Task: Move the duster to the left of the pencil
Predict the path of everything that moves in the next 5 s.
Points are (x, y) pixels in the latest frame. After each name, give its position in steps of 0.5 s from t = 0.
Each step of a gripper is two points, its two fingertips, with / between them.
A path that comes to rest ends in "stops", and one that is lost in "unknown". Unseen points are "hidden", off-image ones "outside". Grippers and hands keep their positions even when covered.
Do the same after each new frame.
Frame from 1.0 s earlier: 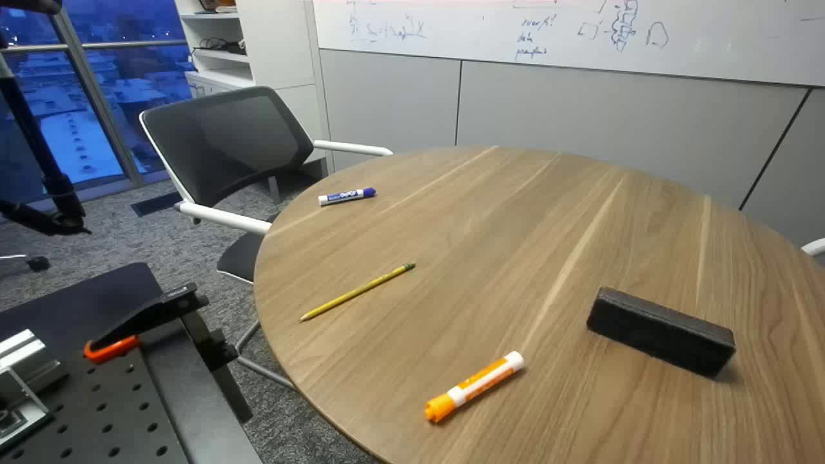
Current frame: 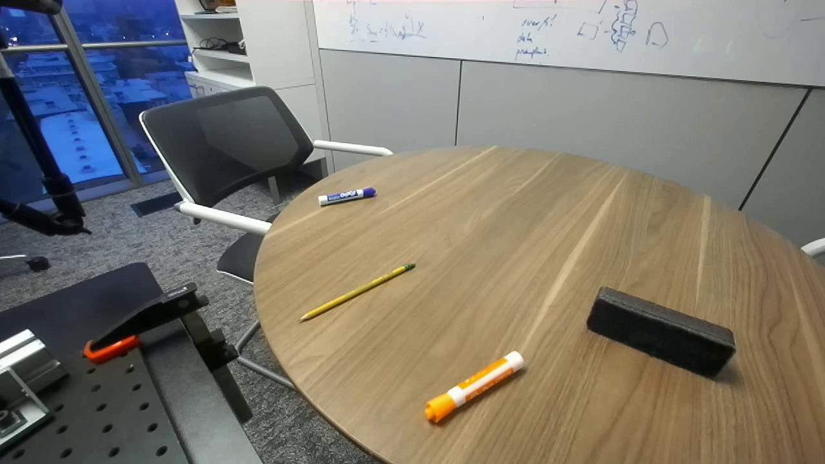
black whiteboard duster: (661, 333) (661, 333) (661, 333) (661, 333) (661, 333) (658, 313) (652, 279) (646, 246) (539, 204) (403, 209) (307, 232)
gripper: outside outside (659, 148)/(589, 127) (682, 283)/(637, 235) (695, 318)/(666, 270) (671, 340)/(654, 296) (658, 343)/(651, 322) (651, 260)/(644, 248) (539, 205)/(530, 197) (408, 208)/(401, 201) (294, 236)/(288, 230)

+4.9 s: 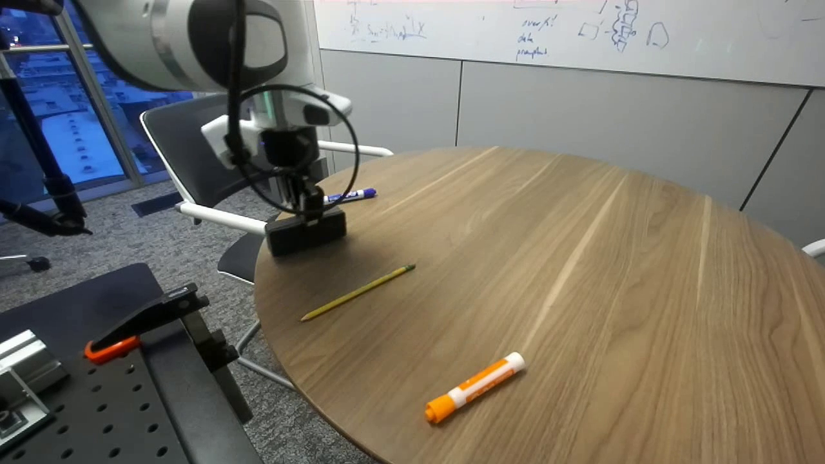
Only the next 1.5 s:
black whiteboard duster: (305, 232) (313, 234) (320, 236) (326, 237)
gripper: (317, 233)/(310, 226) (281, 236)/(275, 229) (324, 231)/(318, 225) (337, 229)/(323, 213)

